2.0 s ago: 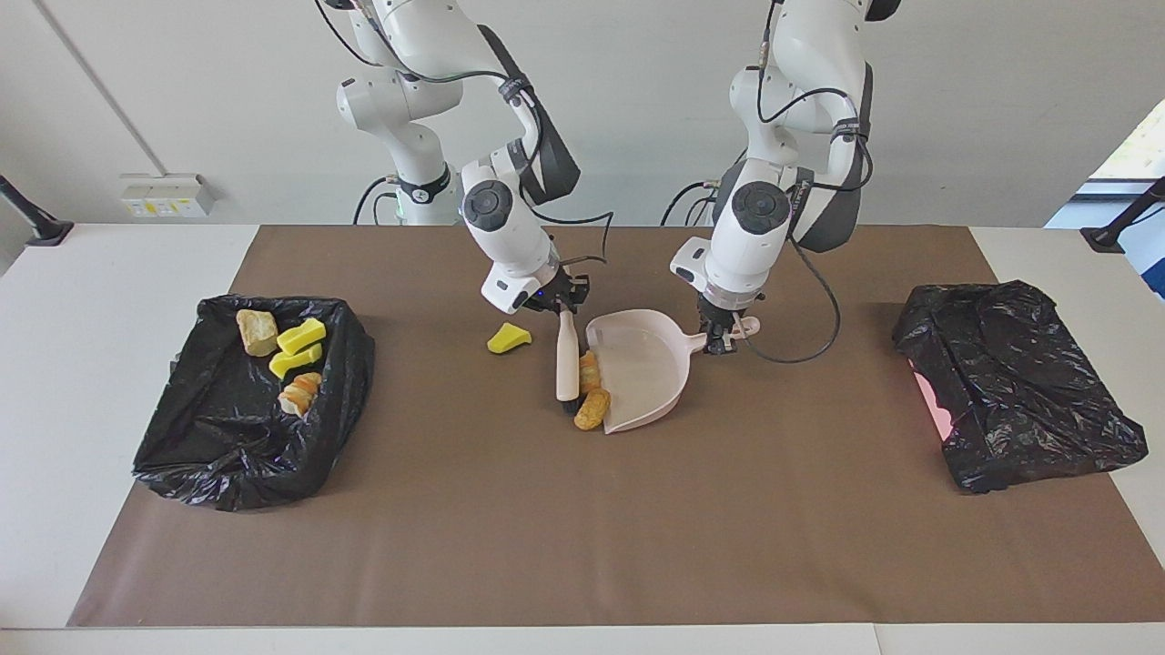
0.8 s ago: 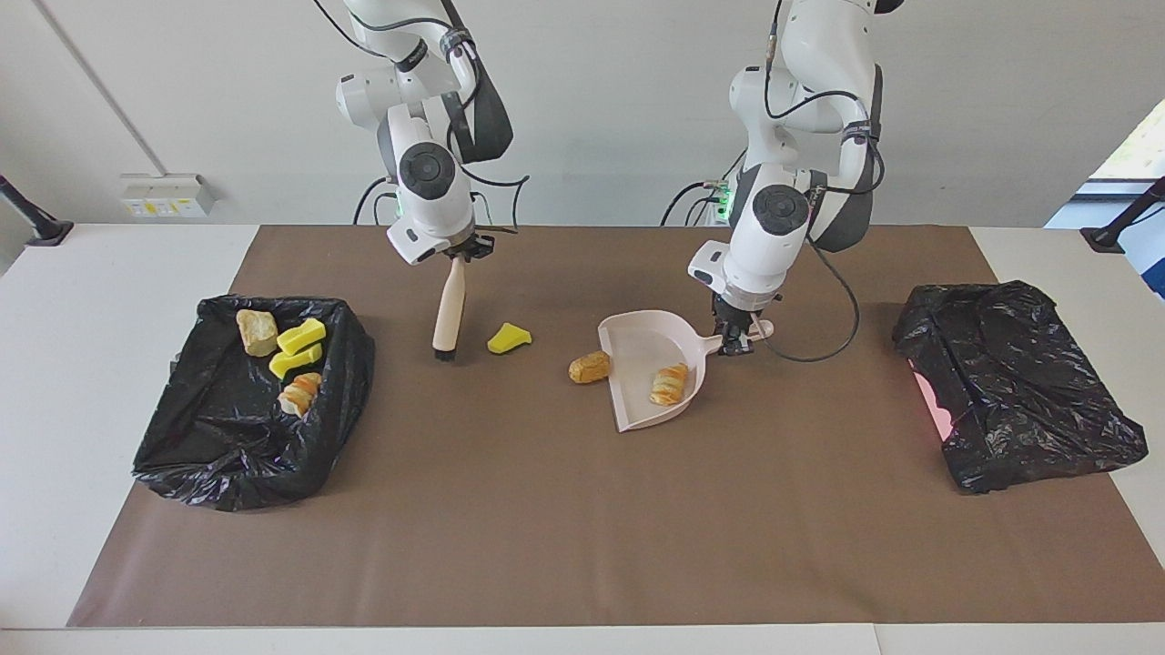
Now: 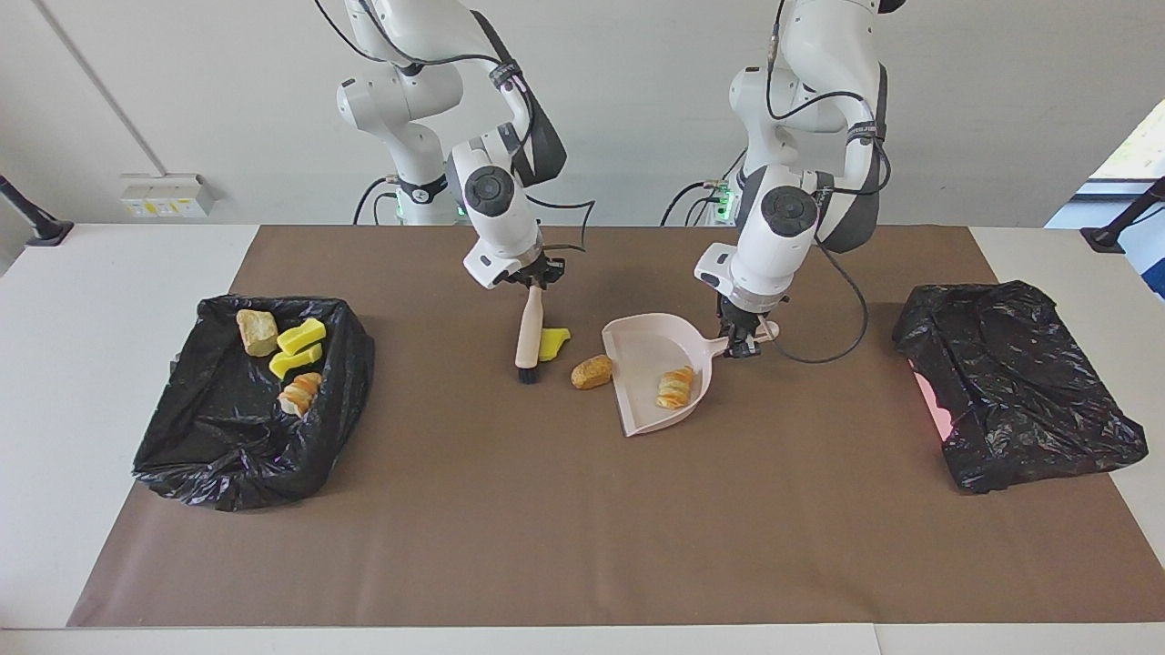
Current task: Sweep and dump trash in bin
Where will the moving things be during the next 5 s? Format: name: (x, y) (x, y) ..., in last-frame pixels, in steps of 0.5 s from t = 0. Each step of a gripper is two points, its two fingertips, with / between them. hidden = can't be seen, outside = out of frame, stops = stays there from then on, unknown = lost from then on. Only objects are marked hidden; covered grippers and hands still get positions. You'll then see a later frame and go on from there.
beige hand brush: (530, 331) (585, 344) (581, 330) (590, 349) (603, 360) (604, 318) (587, 275) (584, 271) stops
pink dustpan: (663, 368) (663, 368) (666, 371) (682, 371) (705, 372) (800, 359) (931, 327) (964, 320) (1044, 318) (1100, 317) (1123, 312)
yellow sponge piece: (550, 342) (613, 355) (636, 357) (652, 357) (674, 357) (770, 341) (897, 310) (929, 302) (1008, 303) (1041, 306) (1019, 315)
striped croissant: (675, 388) (675, 388) (681, 389) (694, 390) (716, 393) (816, 381) (957, 348) (993, 340) (1070, 331) (1060, 341) (1009, 345)
brown bread roll: (592, 373) (613, 382) (642, 396) (657, 397) (679, 397) (781, 384) (928, 351) (966, 342) (1032, 340) (1019, 352) (982, 366)
robot's left gripper: (724, 340)/(729, 354) (728, 341)/(733, 355) (728, 341)/(733, 355) (743, 345)/(748, 359) (788, 353)/(792, 368) (894, 334)/(901, 350) (1010, 289)/(1024, 304) (1102, 261)/(1121, 273) outside outside outside
robot's right gripper: (569, 296)/(581, 295) (626, 301)/(638, 300) (591, 281)/(604, 280) (557, 313)/(570, 309) (602, 316)/(614, 313) (601, 262)/(613, 262) (578, 229)/(590, 229) (574, 240)/(586, 239) (565, 245)/(596, 243) (528, 277)/(574, 278) (455, 295)/(508, 299)

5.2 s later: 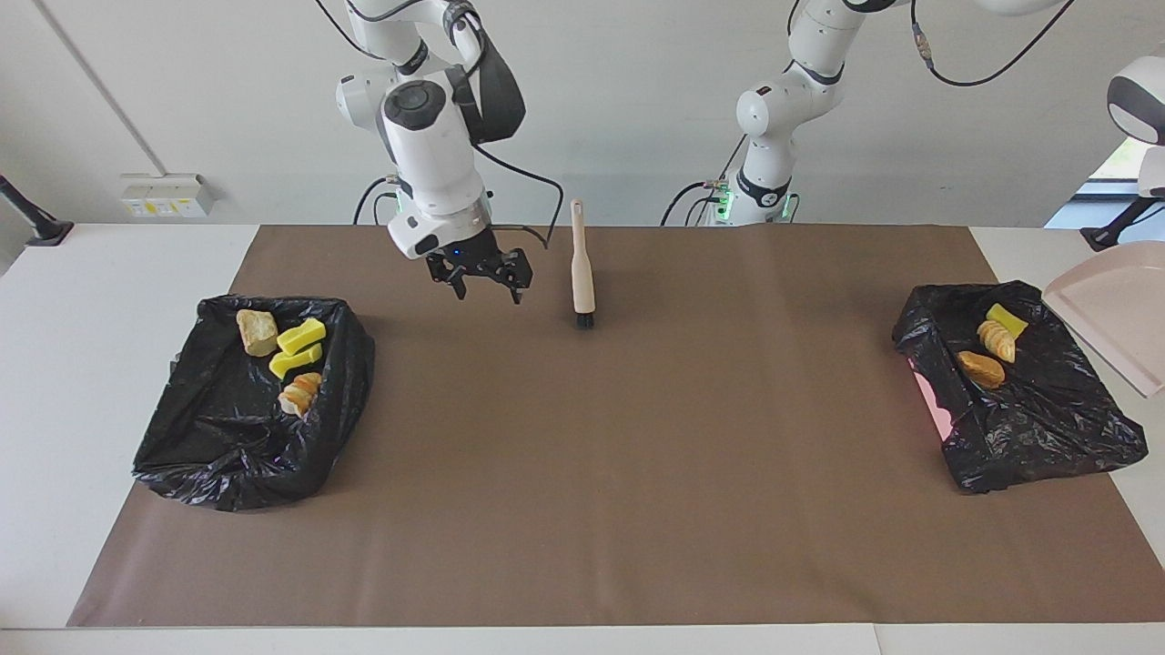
pink dustpan: (1132, 309) (1105, 318) (955, 387) (788, 433) (704, 446) (649, 456) (593, 469) stops
robot's left gripper: outside (1098, 278)/(1120, 289) (932, 326)/(953, 334) (774, 356)/(793, 360) (674, 376)/(692, 378) (609, 390)/(627, 392) (587, 401)/(604, 402) (579, 398)/(622, 403) (638, 375)/(695, 381) (765, 302)/(829, 312) (834, 243)/(901, 254)
robot's right gripper: (405, 288)/(460, 293) (331, 254)/(390, 266) (308, 243)/(366, 257) (265, 238)/(329, 245) (256, 234)/(320, 241) (256, 234)/(319, 240) (248, 211)/(313, 216) stops

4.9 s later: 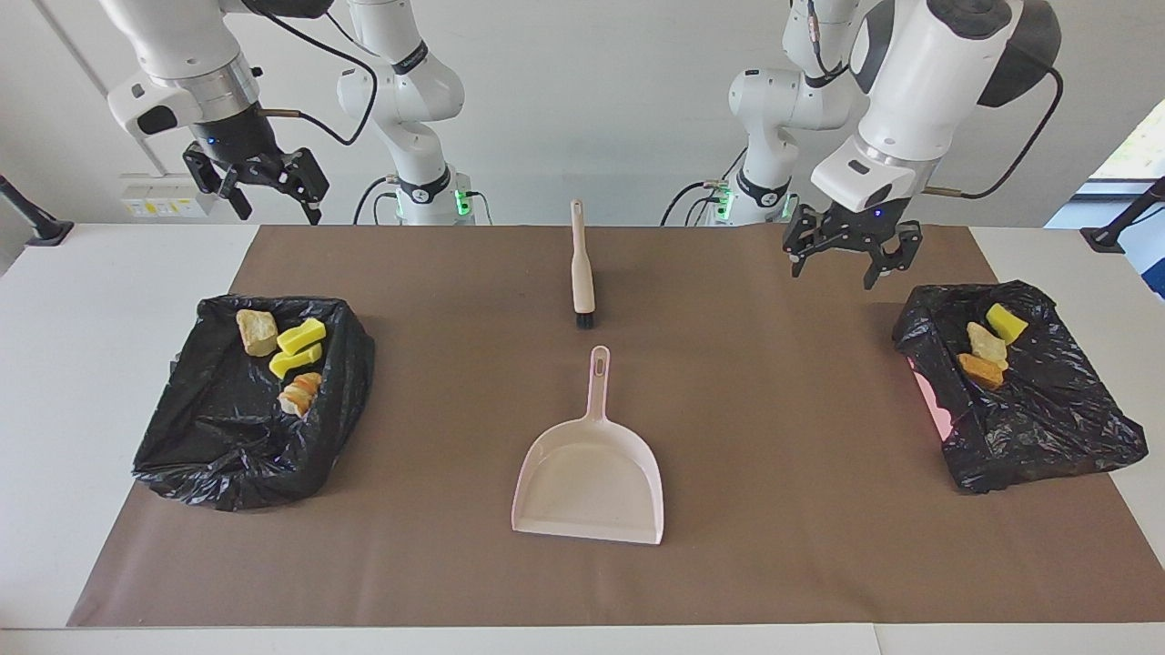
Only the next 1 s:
robot's left gripper: (827, 248)/(894, 259) (842, 228)/(911, 238) (841, 224)/(908, 234)

